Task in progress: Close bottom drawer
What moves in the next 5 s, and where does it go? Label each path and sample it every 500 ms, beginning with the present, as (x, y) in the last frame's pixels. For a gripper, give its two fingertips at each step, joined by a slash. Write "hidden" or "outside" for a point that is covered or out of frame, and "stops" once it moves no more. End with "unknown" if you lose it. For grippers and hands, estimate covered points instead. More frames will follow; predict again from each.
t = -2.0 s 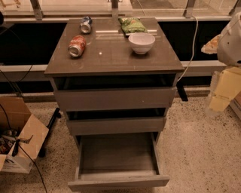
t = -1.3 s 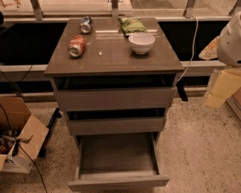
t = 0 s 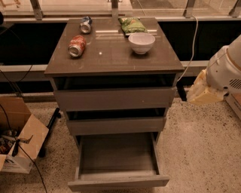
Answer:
robot gripper with yellow fingers: (187, 97)/(189, 101) (178, 116)/(180, 120) (173, 129)/(175, 133) (171, 138)/(172, 143) (168, 148)/(170, 152) (171, 156)/(172, 161) (169, 162)/(170, 168) (170, 162)/(170, 169) (168, 166)/(168, 172) (166, 169)/(166, 174) (164, 171)/(163, 176)

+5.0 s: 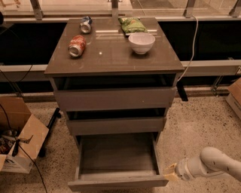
grey wooden drawer: (118, 161) (118, 161) (118, 161) (118, 160) (118, 159) (117, 157) (117, 155) (117, 152) (117, 150) (117, 146) (117, 143)
robot gripper with yellow fingers: (164, 171)/(163, 176) (160, 177)/(160, 181) (153, 184)/(154, 187) (149, 183)/(150, 186) (145, 182)/(146, 185) (142, 180)/(143, 184) (139, 179)/(141, 182) (134, 174)/(136, 177) (127, 165)/(128, 168) (125, 161)/(126, 164) (123, 156)/(124, 159)

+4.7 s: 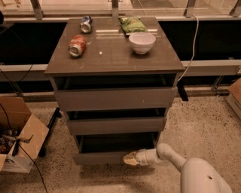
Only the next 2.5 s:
grey wooden drawer: (117, 145) (117, 142) (117, 141) stops
robot gripper with yellow fingers: (123, 158)/(125, 161) (123, 154)/(124, 157) (124, 152)/(125, 155) (124, 151)/(125, 154) (123, 152)/(125, 155) (124, 149)/(122, 159)

